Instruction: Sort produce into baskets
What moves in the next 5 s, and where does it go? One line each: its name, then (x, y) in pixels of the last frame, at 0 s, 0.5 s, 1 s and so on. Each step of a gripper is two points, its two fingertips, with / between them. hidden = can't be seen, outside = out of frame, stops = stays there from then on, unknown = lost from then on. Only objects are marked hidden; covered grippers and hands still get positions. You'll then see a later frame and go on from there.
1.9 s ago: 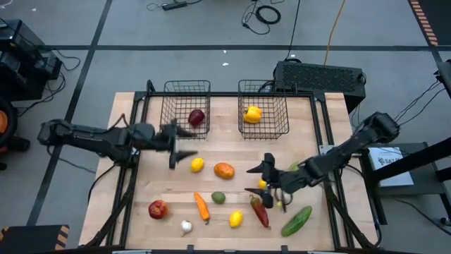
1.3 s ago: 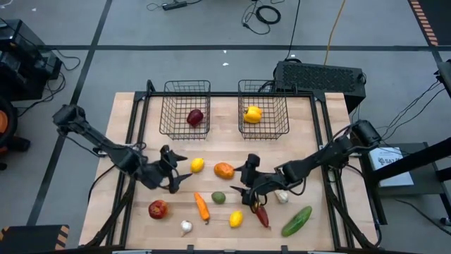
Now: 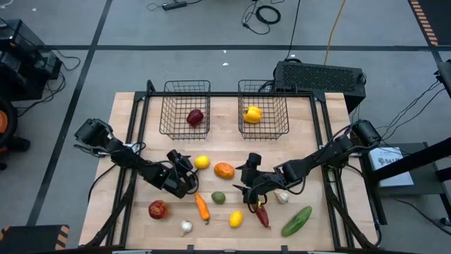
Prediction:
yellow lemon: (202, 162) (202, 163) (206, 165) (206, 161) (198, 133) (187, 97) (190, 105) (189, 109) stops
robot's left gripper: (191, 157)/(198, 170) (197, 156)/(202, 170) (204, 159)/(206, 173) (206, 162)/(208, 173) (194, 126)/(199, 138) (182, 93)/(190, 103) (185, 101)/(190, 111) (184, 105)/(189, 115) (180, 97)/(188, 110) (188, 110)/(194, 125) (187, 119)/(193, 136)
robot's right gripper: (233, 184)/(235, 169) (233, 184)/(235, 169) (233, 184)/(235, 169) (233, 184)/(235, 169) (233, 184)/(236, 169) (233, 184)/(236, 169) (233, 183)/(235, 168) (233, 183)/(235, 168) (233, 181)/(235, 166) (225, 178)/(228, 162) (225, 178)/(228, 165)

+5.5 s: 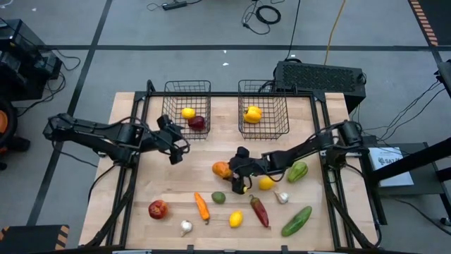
orange mango: (223, 169) (239, 138) (256, 107) (259, 95) (253, 96) stops
robot's left gripper: (184, 128)/(190, 144) (185, 132)/(190, 149) (186, 132)/(190, 149) (186, 132)/(190, 149) (185, 131)/(190, 147) (186, 132)/(191, 149) (187, 150)/(189, 167) (173, 170)/(175, 187) (156, 192)/(156, 210) (156, 203)/(156, 220) (152, 205)/(153, 216)
robot's right gripper: (223, 177)/(226, 165) (243, 141)/(248, 128) (259, 107)/(267, 96) (255, 106)/(262, 97) (249, 107)/(257, 96) (247, 116)/(254, 103) (244, 183)/(244, 166) (225, 204)/(225, 187) (221, 204)/(222, 187) (220, 199)/(221, 182) (219, 194)/(220, 178)

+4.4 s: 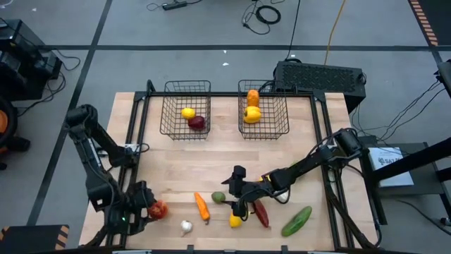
red pomegranate: (158, 210) (158, 210) (158, 209) (159, 209) (160, 209) (160, 210) (160, 210) (162, 201) (181, 158) (194, 119) (197, 96)
robot's left gripper: (156, 202)/(156, 220) (153, 204)/(153, 217) (153, 206)/(153, 213) (153, 205)/(153, 212) (154, 206)/(154, 213) (156, 207)/(157, 214) (156, 210)/(156, 211) (159, 202)/(159, 202) (178, 160)/(178, 160) (193, 118)/(193, 119) (194, 94)/(194, 95)

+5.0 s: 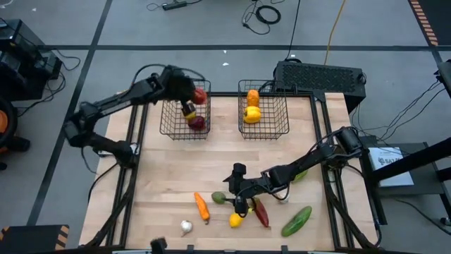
red pomegranate: (197, 96) (200, 101) (199, 109) stops
yellow lemon: hidden (266, 183) (266, 183) (266, 183) (266, 183) (266, 183) (262, 182) (253, 182) (241, 174) (237, 165) (236, 165)
robot's left gripper: (194, 94)/(194, 95) (199, 98)/(200, 99) (194, 91)/(198, 99) (204, 123)/(205, 134) (207, 143)/(207, 155) (207, 146)/(207, 158) (207, 146)/(207, 158) (211, 152)/(211, 164) (224, 165)/(225, 179) (227, 156)/(233, 172) (232, 157)/(238, 172)
robot's right gripper: (223, 199)/(223, 182) (230, 202)/(230, 184) (237, 202)/(237, 185) (266, 197)/(268, 180) (268, 194)/(269, 178) (271, 190)/(270, 175) (265, 186)/(265, 175) (259, 187)/(259, 178) (242, 181)/(242, 171) (240, 169)/(241, 159) (240, 169)/(240, 159)

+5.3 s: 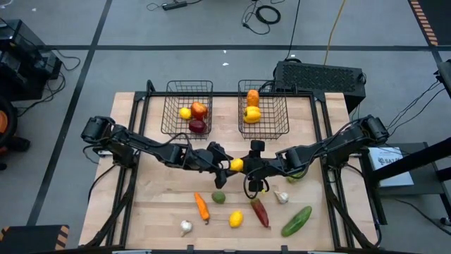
yellow lemon: (236, 164) (233, 163) (229, 162) (218, 149) (199, 101) (198, 92) (201, 94) (197, 98) stops
robot's left gripper: (233, 159)/(237, 172) (234, 162)/(236, 171) (234, 163)/(235, 171) (216, 149)/(218, 158) (189, 95)/(194, 103) (193, 90)/(197, 97) (195, 89)/(201, 100) (195, 101)/(204, 113) (203, 141)/(206, 157) (214, 175)/(211, 192) (221, 189)/(216, 205)
robot's right gripper: (240, 169)/(240, 159) (240, 169)/(241, 160) (239, 171)/(240, 158) (251, 165)/(258, 146) (255, 180)/(262, 161) (254, 179)/(260, 159) (252, 179)/(258, 160) (252, 179)/(259, 160) (237, 199)/(241, 179) (237, 208)/(238, 187) (247, 213)/(247, 193)

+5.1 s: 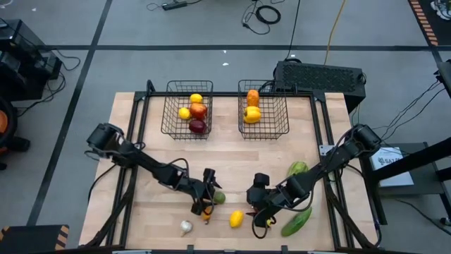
small green avocado: (218, 198) (218, 198) (218, 189) (216, 175) (205, 144) (196, 120) (190, 103) (186, 101) (185, 101) (185, 102) hidden
robot's left gripper: (221, 189)/(216, 204) (221, 189)/(216, 204) (221, 190)/(217, 200) (218, 169)/(217, 179) (205, 136)/(207, 148) (197, 110)/(201, 120) (187, 99)/(193, 108) (184, 96)/(190, 105) (182, 97)/(187, 106) (181, 99)/(186, 107) (182, 102)/(187, 109)
robot's right gripper: (246, 213)/(247, 192) (247, 212)/(248, 191) (259, 217)/(264, 198) (258, 227)/(263, 208) (257, 220)/(264, 202) (259, 220)/(265, 205) (261, 218)/(265, 207) (261, 215)/(263, 207) (261, 215)/(265, 206) stops

